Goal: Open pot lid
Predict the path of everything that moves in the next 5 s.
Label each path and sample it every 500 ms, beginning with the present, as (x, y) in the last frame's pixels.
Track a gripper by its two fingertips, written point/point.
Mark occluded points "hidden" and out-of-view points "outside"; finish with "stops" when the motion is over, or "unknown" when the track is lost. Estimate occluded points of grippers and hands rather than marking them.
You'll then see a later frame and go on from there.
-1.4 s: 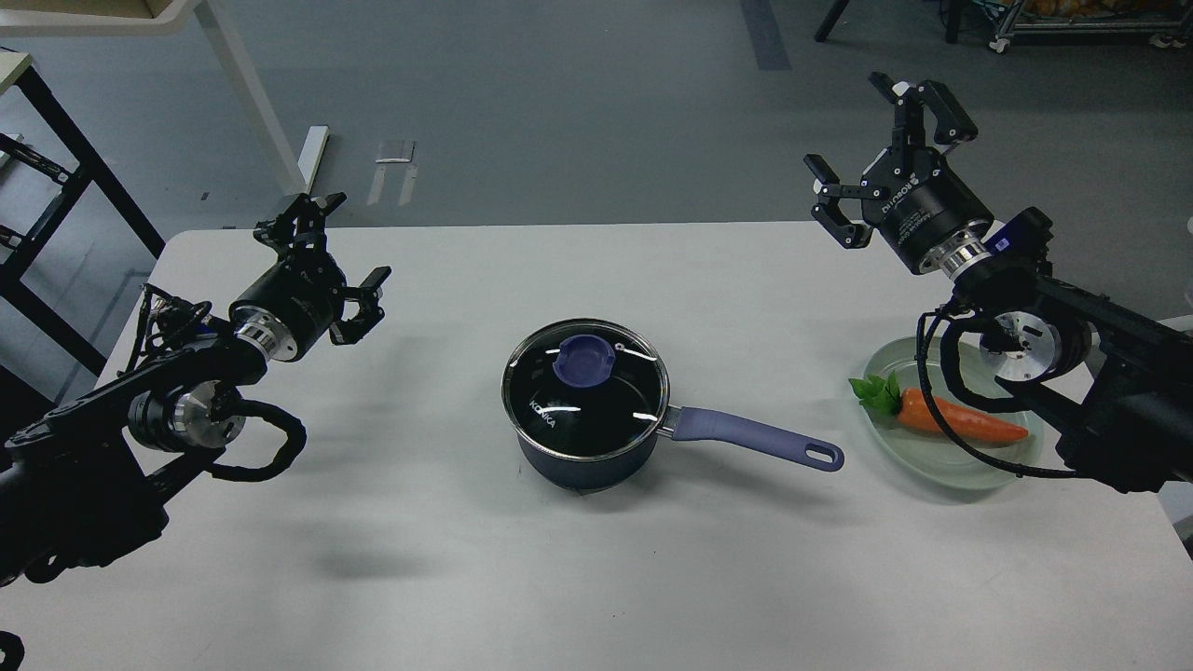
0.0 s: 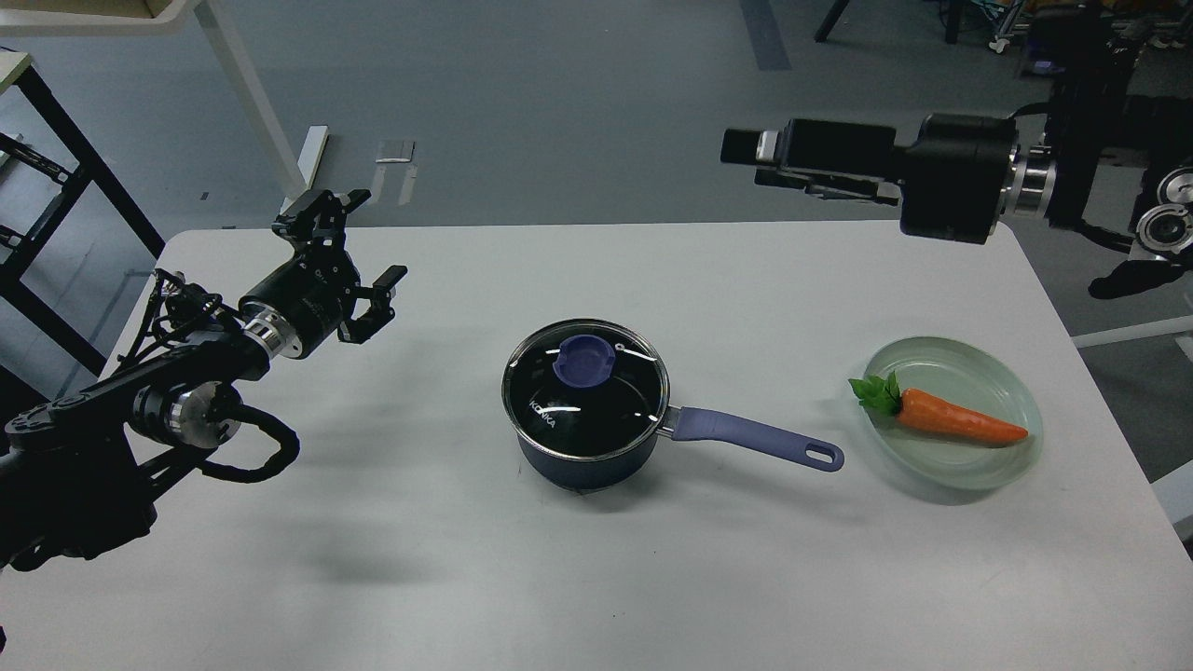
robot's left gripper: (365, 194)/(399, 264) (377, 189)/(408, 260) (382, 190)/(412, 260) (383, 185)/(414, 256) (379, 183)/(411, 253) (381, 183)/(412, 253) (389, 188)/(418, 259) (462, 180)/(454, 236) (603, 291)/(559, 243) (624, 398)/(600, 321) (613, 405)/(588, 336)
robot's right gripper: (725, 155)/(757, 177) (709, 404)/(737, 335) (703, 441)/(728, 376) (697, 467)/(720, 407) (721, 466)/(736, 425) (726, 473)/(739, 435) (734, 463)/(742, 441) (740, 461)/(745, 445) (742, 469)/(747, 453) stops

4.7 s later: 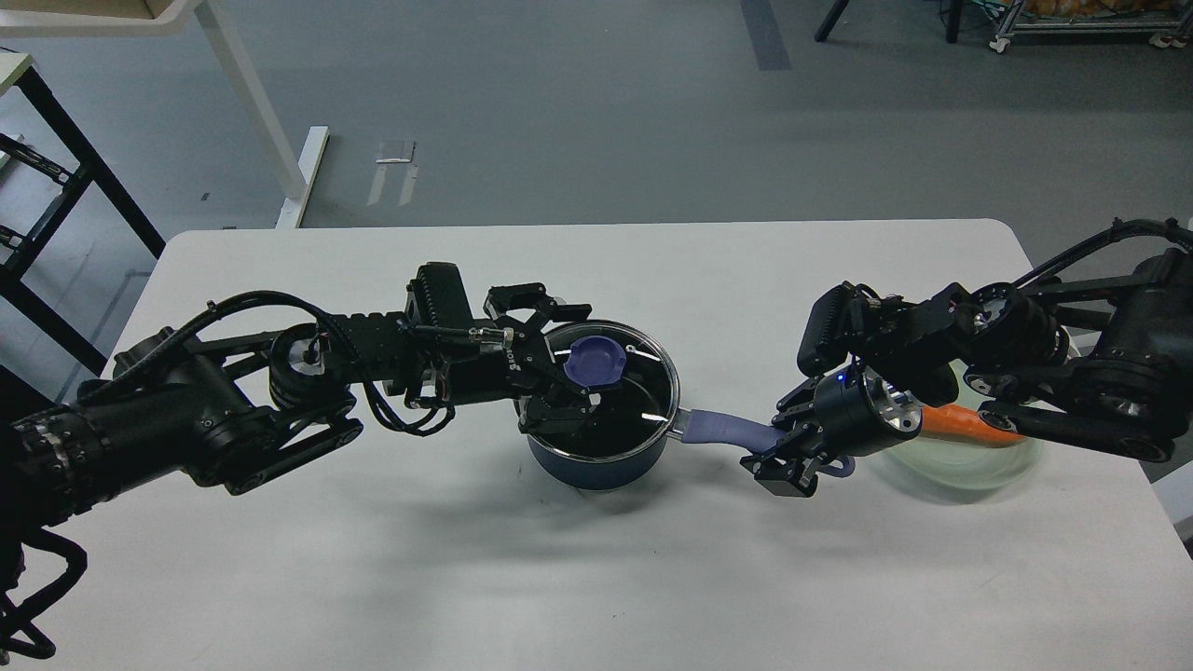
glass lid with blue knob: (596, 390) (598, 386) (585, 367) (506, 349) (323, 405) (307, 435) (307, 447) stops
robot's left gripper: (618, 394)/(591, 321) (615, 396)/(597, 348) (612, 385)/(602, 358) (525, 315)/(510, 290) (331, 416)/(312, 393) (320, 438)/(295, 412) (321, 456)/(275, 406) (310, 304)/(258, 302) (232, 164)/(253, 236) (231, 158)/(256, 231) (270, 125)/(303, 198)
robot's right gripper: (747, 471)/(753, 456) (749, 472)/(755, 456) (753, 472)/(759, 456) (756, 476)/(762, 460) (755, 476)/(762, 461) (755, 477)/(762, 461) (755, 477)/(762, 461) (760, 477)/(768, 457) (762, 488)/(789, 428) (765, 380)/(806, 337) (888, 1)/(886, 83)

